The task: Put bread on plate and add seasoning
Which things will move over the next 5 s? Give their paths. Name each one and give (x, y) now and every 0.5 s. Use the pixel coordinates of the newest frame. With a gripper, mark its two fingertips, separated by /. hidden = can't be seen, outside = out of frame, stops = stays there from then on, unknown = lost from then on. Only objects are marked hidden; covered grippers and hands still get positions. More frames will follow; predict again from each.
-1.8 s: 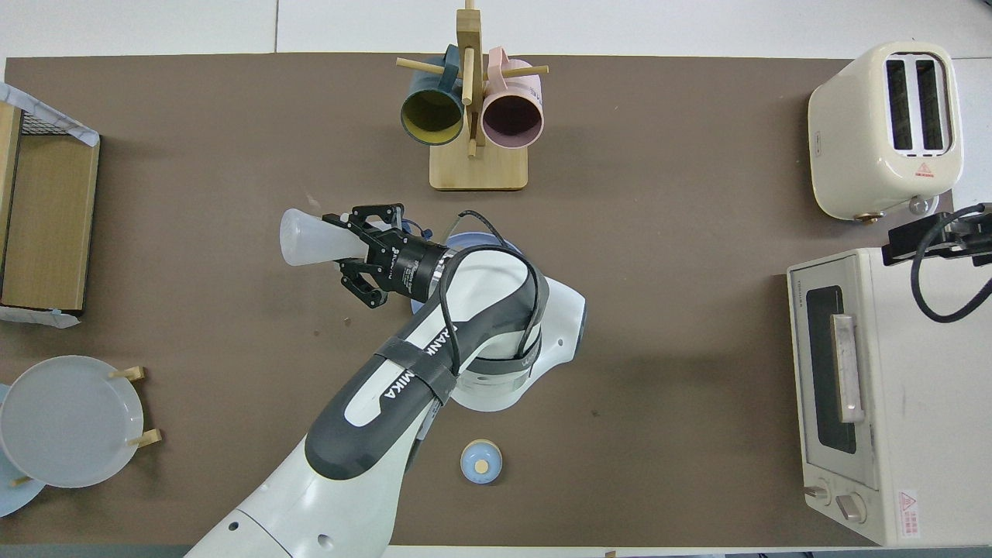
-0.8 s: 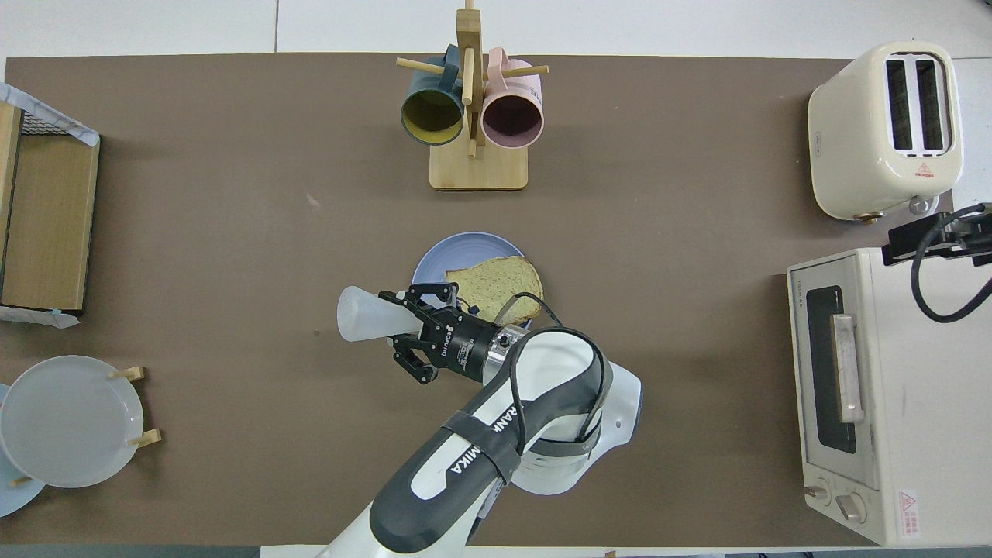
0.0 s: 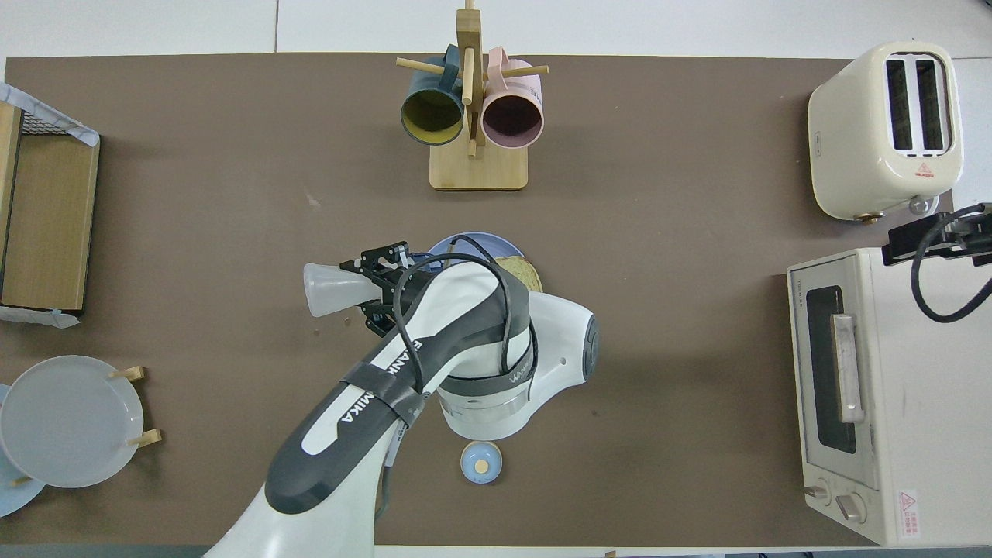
seasoning bottle with blue cap: (360, 287) (341, 236) (299, 212) (277, 199) (289, 201) (285, 217) (281, 230) (282, 234) (291, 223) (296, 207) (297, 210)
robot's left gripper: (345, 290)/(341, 261) (292, 256)/(277, 227) (273, 237)/(249, 212) (285, 217)/(258, 197) (306, 214)/(278, 200) (315, 227)/(286, 220) (304, 234)/(275, 229) (307, 235)/(279, 231) (317, 223)/(290, 219) (324, 208)/(298, 204) (319, 211)/(296, 206)

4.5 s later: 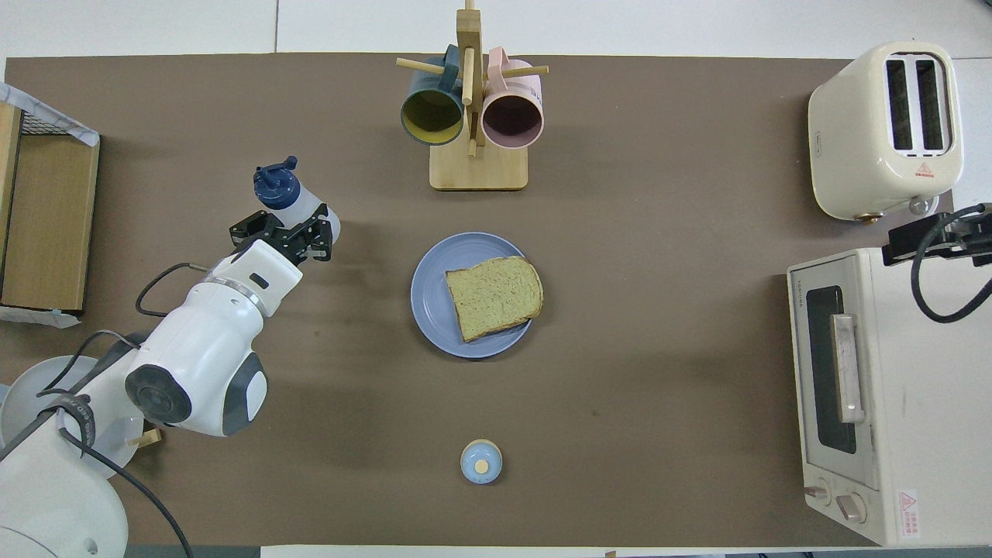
seasoning bottle with blue cap: (296, 206) (297, 210) (299, 211) (293, 207) (291, 205) (290, 205) (286, 204) (279, 211) (273, 220) stops
robot's left gripper: (324, 209)/(298, 205) (319, 211)/(296, 206) (321, 213)/(295, 208) (319, 217)/(282, 208) (313, 215)/(287, 209) (310, 214)/(287, 209) (304, 211)/(281, 204) (309, 223)/(272, 211) (303, 229)/(260, 215) (305, 236)/(254, 218) (295, 247)/(241, 229)

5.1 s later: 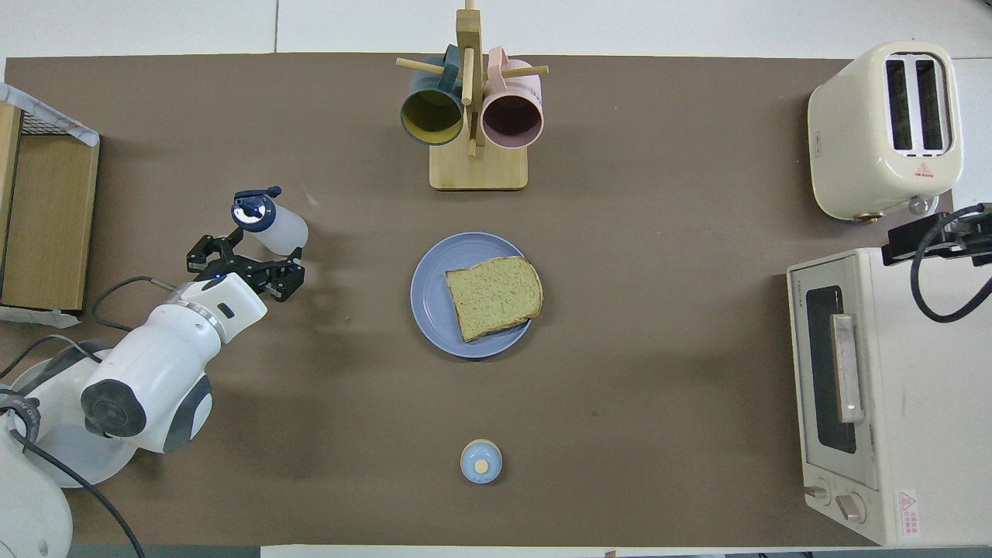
robot's left gripper: (294, 252)/(240, 234) (306, 278)/(251, 260) (392, 306)/(338, 287) (382, 308)/(318, 292) (368, 287)/(291, 280) (300, 245)/(216, 239) (194, 221)/(107, 219) (167, 250)/(80, 252) (149, 285)/(62, 292) (153, 270)/(65, 275) (134, 255)/(43, 258)

